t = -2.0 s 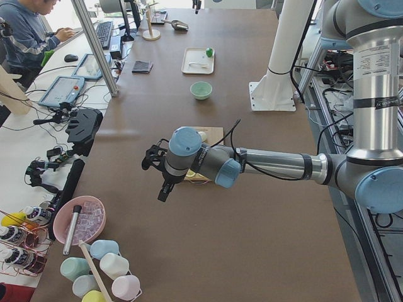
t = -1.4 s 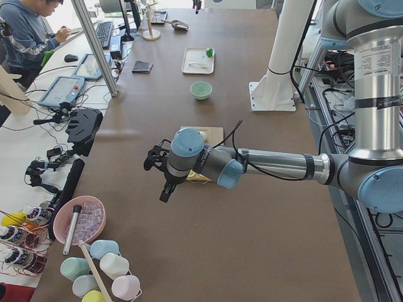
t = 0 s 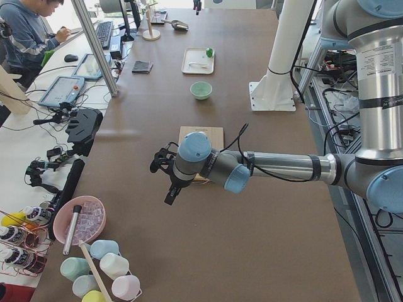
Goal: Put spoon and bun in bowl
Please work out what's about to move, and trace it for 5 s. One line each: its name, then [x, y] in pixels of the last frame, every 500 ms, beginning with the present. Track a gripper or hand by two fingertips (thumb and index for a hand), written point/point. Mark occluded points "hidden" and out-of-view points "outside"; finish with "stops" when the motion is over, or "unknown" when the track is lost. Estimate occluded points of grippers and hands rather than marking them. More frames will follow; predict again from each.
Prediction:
white spoon: [198, 64] [198, 64] [198, 64] [198, 64] [198, 64] [198, 64] [198, 64] [197, 67] [194, 72] [192, 78] [194, 81]
hand on the left: [67, 28]/[71, 30] [67, 28]/[71, 30] [67, 28]/[71, 30] [67, 28]/[71, 30] [67, 28]/[71, 30] [67, 29]/[71, 30] [67, 29]/[71, 31] [64, 27]/[68, 28] [58, 21]/[60, 21] [52, 18]/[54, 16] [58, 22]/[60, 21]
robot's left gripper: [170, 200]/[180, 181] [170, 197]/[180, 177] [171, 191]/[179, 170] [168, 188]/[176, 168] [165, 186]/[174, 165] [164, 184]/[173, 164] [163, 183]/[172, 163] [166, 165]/[170, 145] [176, 146]/[177, 129] [186, 144]/[186, 128] [199, 146]/[200, 131]
robot's right gripper: [197, 16]/[195, 11] [195, 20]/[193, 16] [188, 31]/[188, 27] [184, 48]/[186, 44] [191, 59]/[193, 55] [195, 65]/[197, 61] [197, 66]/[198, 64] [195, 67]/[196, 66] [191, 72]/[192, 72] [189, 79]/[190, 78] [185, 76]/[189, 73]

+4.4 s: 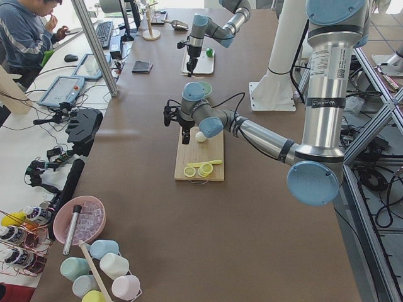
white spoon: [192, 77] [193, 81] [195, 84] [196, 87] hidden hidden [196, 87] stops
white round bun: [201, 137] [201, 137] [201, 137] [201, 134] [200, 116] [199, 98] [198, 86] [199, 85] [202, 89] [203, 93] [203, 93]
hand on the left: [52, 17]/[53, 15] [57, 21]/[59, 20] [62, 25]/[65, 26] [67, 28]/[71, 30] stops
robot's left gripper: [184, 144]/[184, 128] [198, 146]/[198, 131] [202, 142]/[203, 128] [200, 140]/[201, 128] [198, 135]/[198, 131] [198, 101]/[198, 99] [197, 77]/[196, 76] [196, 88]/[196, 78] [180, 114]/[184, 101] [163, 162]/[173, 148] [171, 194]/[183, 178]
robot's right gripper: [189, 78]/[190, 77] [186, 78]/[190, 76] [185, 65]/[190, 62] [186, 62]/[190, 58] [185, 57]/[189, 54] [183, 53]/[187, 49] [184, 46]/[188, 43] [184, 42]/[188, 39] [186, 28]/[187, 24] [192, 14]/[192, 9] [195, 8]/[193, 2]

